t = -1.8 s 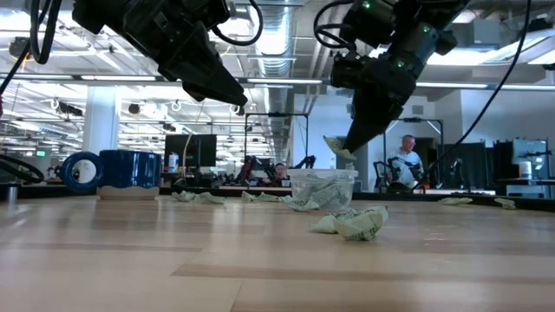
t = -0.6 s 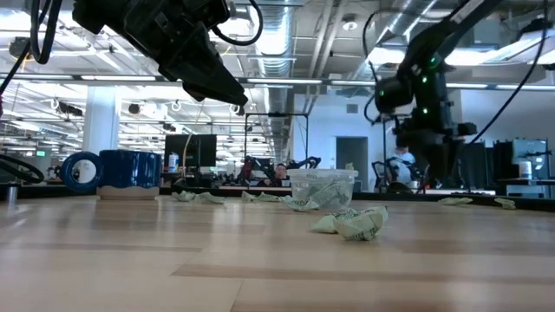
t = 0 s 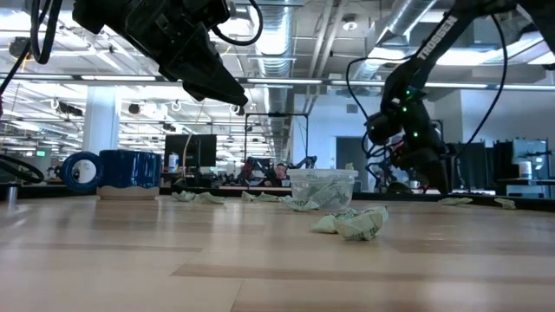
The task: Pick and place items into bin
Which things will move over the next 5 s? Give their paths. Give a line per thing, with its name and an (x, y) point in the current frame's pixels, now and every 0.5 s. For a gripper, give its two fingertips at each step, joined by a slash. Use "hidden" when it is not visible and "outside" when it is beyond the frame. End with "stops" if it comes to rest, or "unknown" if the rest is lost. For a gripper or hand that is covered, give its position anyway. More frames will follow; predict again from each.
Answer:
crumpled pale green paper: (454, 201) (454, 201) (454, 201) (454, 201) (454, 201) (454, 200) (419, 174) (375, 153) (331, 149) (307, 174) (307, 174)
robot's left gripper: (246, 101)/(242, 94) (253, 90)/(249, 82) (252, 91)/(249, 83) (252, 90)/(249, 83) (252, 90)/(249, 83) (253, 90)/(249, 82) (253, 90)/(249, 82) (252, 90)/(249, 82) (251, 91)/(248, 83) (251, 91)/(248, 83) (248, 95)/(245, 87)
robot's right gripper: (446, 195)/(450, 192) (450, 196)/(453, 195) (442, 200)/(447, 198) (444, 202)/(450, 199) (453, 206)/(457, 204) (451, 203)/(452, 203) (449, 184)/(449, 184) (344, 125)/(344, 125) (319, 145)/(319, 145) (320, 146)/(321, 148) (415, 149)/(417, 148)

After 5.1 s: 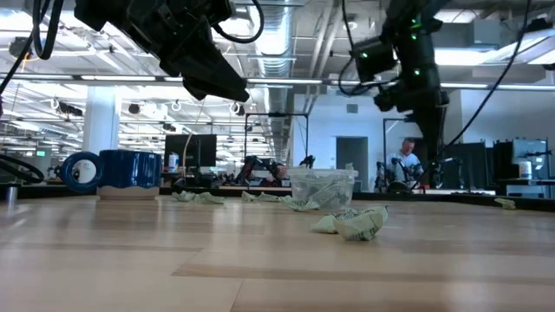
crumpled pale green paper: (506, 204) (506, 204) hidden hidden hidden (467, 182) (380, 151) (356, 164) (332, 177) (327, 179) (327, 179)
robot's left gripper: (247, 96)/(244, 88) (247, 97)/(243, 89) (248, 96)/(245, 88) (248, 96)/(244, 88) (248, 96)/(244, 88) (250, 92)/(247, 84) (251, 92)/(247, 83) (250, 92)/(247, 84) (249, 94)/(246, 85) (212, 149)/(214, 151) (213, 160)/(210, 161)
robot's right gripper: (433, 149)/(435, 147) (499, 172)/(501, 168) (506, 200)/(503, 190) (517, 209)/(509, 200) (510, 207)/(508, 206) (496, 184)/(496, 184) (359, 129)/(359, 129) (323, 126)/(323, 126) (324, 135)/(324, 139) (356, 138)/(355, 141) (368, 101)/(366, 104)

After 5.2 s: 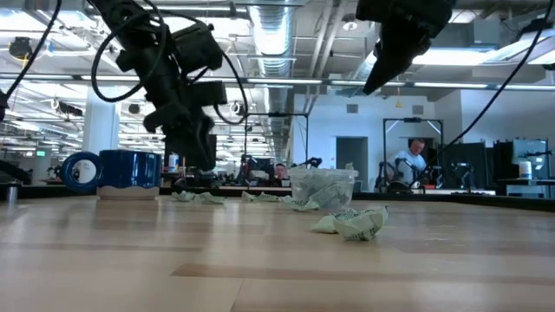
crumpled pale green paper: (207, 198) (207, 198) (207, 199) (225, 182) (286, 134) (320, 126) (323, 148) (325, 165) stops
robot's left gripper: (213, 168)/(208, 170) (215, 193)/(208, 198) (212, 202)/(208, 205) (215, 198)/(215, 198) (302, 119)/(302, 119) (325, 137)/(325, 137) (326, 140)/(327, 137) (280, 151)/(282, 144) (194, 164)/(196, 159) (181, 178)/(177, 178) (186, 179)/(175, 177)
robot's right gripper: (368, 90)/(366, 93) (379, 107)/(378, 110) (382, 116)/(381, 118) stops

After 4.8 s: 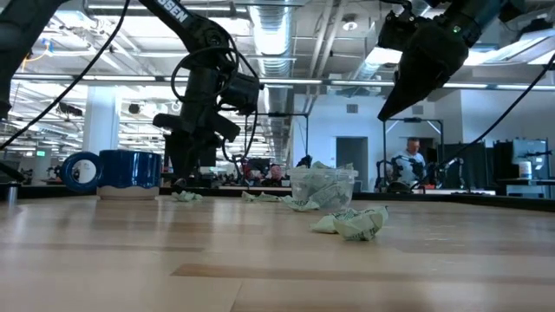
crumpled pale green paper: (183, 197) (183, 197) (183, 197) (183, 197) (203, 185) (254, 156) (330, 117) (327, 145) (327, 151) (330, 172) (330, 172)
robot's left gripper: (183, 178)/(176, 177) (193, 181)/(180, 180) (184, 202)/(171, 202) (185, 202)/(177, 203) (187, 201)/(187, 201) (253, 154)/(253, 154) (335, 109)/(335, 109) (332, 141)/(332, 141) (329, 143)/(329, 142) (293, 137)/(292, 134) (260, 127)/(259, 124)
robot's right gripper: (381, 117)/(380, 119) (381, 117)/(379, 119) (381, 117)/(379, 118) (378, 115)/(376, 116) (378, 115)/(376, 116) (378, 115)/(376, 116) (378, 115)/(377, 117) (378, 115)/(376, 116) (378, 115)/(376, 116) (378, 115)/(377, 117) (400, 88)/(390, 96)

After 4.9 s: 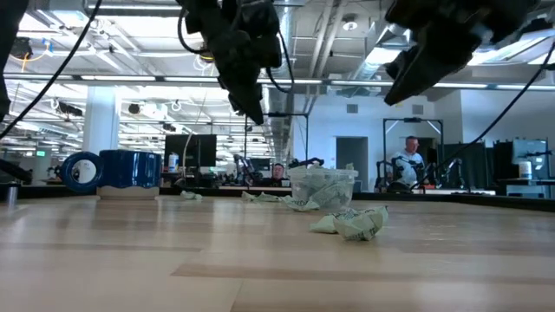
crumpled pale green paper: (336, 223) (336, 223) (336, 223) (335, 223) (334, 223) (328, 223) (325, 183) (321, 139) (321, 152) (319, 166) (319, 166)
robot's left gripper: (262, 123)/(261, 119) (252, 135)/(253, 132) stops
robot's right gripper: (396, 97)/(388, 103) (398, 100)/(377, 107) (393, 178)/(341, 170) (379, 225)/(333, 212) (374, 227)/(339, 216) (358, 222)/(350, 219) (348, 210)/(348, 210) (337, 133)/(337, 133) (337, 154)/(336, 154) (341, 127)/(334, 131) (370, 132)/(346, 136)

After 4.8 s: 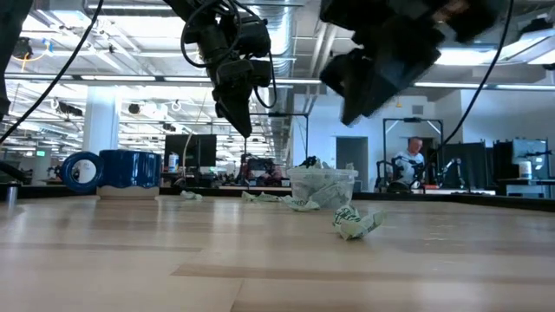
crumpled green printed paper: (356, 223) (356, 223) (356, 223) (357, 223) (357, 222) (353, 196) (337, 140) (327, 158) (326, 165) stops
robot's left gripper: (249, 137)/(249, 134) (248, 137)/(249, 135) (248, 137)/(249, 135) (248, 137)/(249, 135) (248, 137)/(249, 135) (248, 137)/(249, 135) (240, 139)/(241, 137) (220, 156)/(220, 155) (224, 158)/(225, 157) (208, 164)/(209, 165) (201, 186)/(202, 186)
robot's right gripper: (362, 114)/(346, 121) (365, 192)/(336, 183) (381, 216)/(343, 201) (372, 226)/(336, 210) (362, 228)/(347, 222) (346, 198)/(346, 198) (342, 140)/(342, 139) (332, 150)/(331, 150) (342, 131)/(339, 133) (389, 127)/(387, 129) (395, 125)/(392, 127)

